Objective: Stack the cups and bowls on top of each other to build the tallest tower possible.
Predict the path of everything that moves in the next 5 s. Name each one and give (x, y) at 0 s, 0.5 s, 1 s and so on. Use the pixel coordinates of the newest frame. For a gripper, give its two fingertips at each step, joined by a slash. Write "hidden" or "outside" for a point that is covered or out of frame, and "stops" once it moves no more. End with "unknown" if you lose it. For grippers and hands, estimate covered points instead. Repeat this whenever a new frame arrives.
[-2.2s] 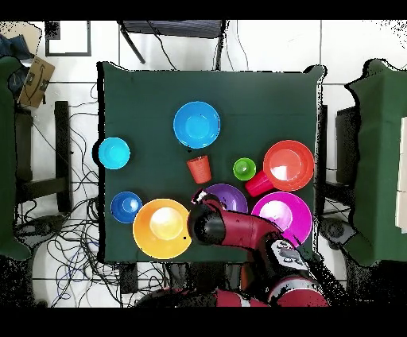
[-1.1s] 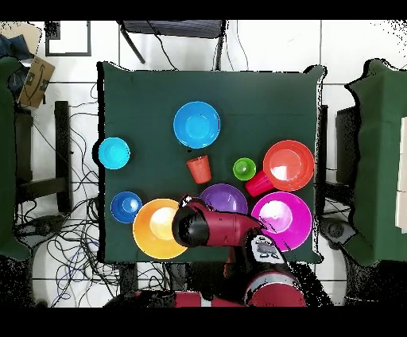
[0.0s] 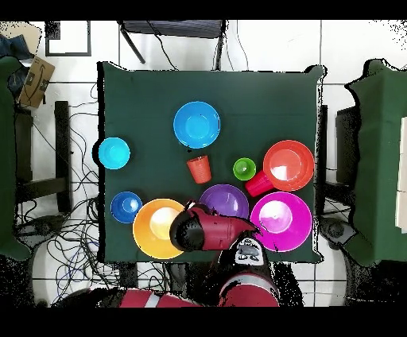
gripper: (200, 204)/(211, 210) (205, 205)/(215, 211) (204, 199)/(214, 205) (200, 199)/(210, 205) (198, 200)/(208, 206) (197, 202)/(208, 208) (197, 199)/(207, 204) (194, 194)/(204, 200) (191, 199)/(202, 204) (199, 211)/(201, 211) (207, 209)/(208, 209)

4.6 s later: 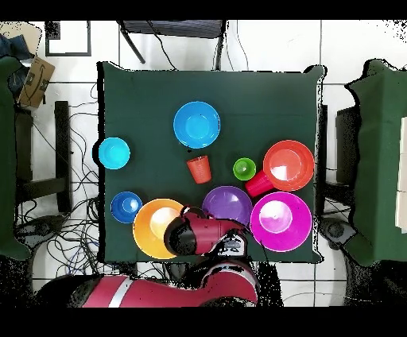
purple bowl: (227, 210) (233, 210) (233, 217) (225, 217) (215, 197) (206, 172) (209, 158) (215, 148) (216, 141) (214, 134) (212, 129)
gripper: (202, 210)/(203, 211) (209, 207)/(209, 208) (212, 207)/(212, 207) (203, 204)/(203, 204) (193, 185)/(193, 185) (187, 159)/(187, 159) (188, 141)/(188, 141) (195, 139)/(195, 139) (193, 129)/(193, 129) (190, 122)/(190, 122) (185, 121)/(185, 121)

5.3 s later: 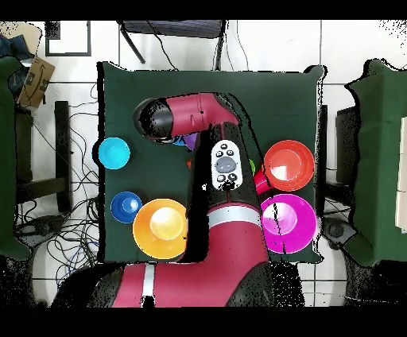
purple bowl: (209, 127) (204, 127) (199, 127) (196, 129) (196, 129) (194, 129) (190, 129) (184, 134) (180, 135) (179, 130) (180, 121)
sky blue bowl: (185, 122) (181, 122) (177, 121) hidden hidden hidden hidden (170, 118) (173, 116) (171, 116) (167, 114)
gripper: (180, 120)/(180, 120) (173, 119)/(173, 119) (174, 121)/(174, 121) (172, 124)/(172, 124) (171, 124)/(171, 124) (170, 122)/(170, 122) (165, 123)/(165, 123) (158, 128)/(158, 128) (154, 128)/(154, 128) (152, 121)/(152, 121) (153, 114)/(153, 114)

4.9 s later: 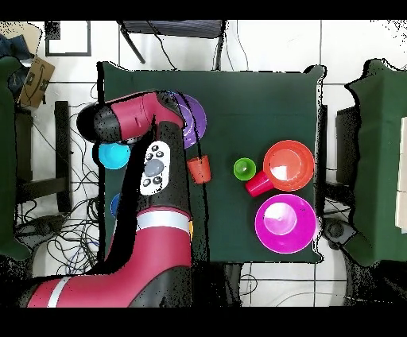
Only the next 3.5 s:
purple bowl: (180, 121) (182, 118) (180, 126) (176, 132) (172, 127) (168, 119) (164, 128) (165, 139)
sky blue bowl: (167, 114) (165, 114) (166, 114) (167, 114) (163, 110) (155, 104) stops
gripper: (152, 115)/(152, 115) (155, 114)/(155, 114) (153, 119)/(153, 119) (150, 125)/(150, 125) (147, 118)/(147, 118) (143, 107)/(143, 107) (137, 120)/(137, 120) (144, 131)/(144, 131)

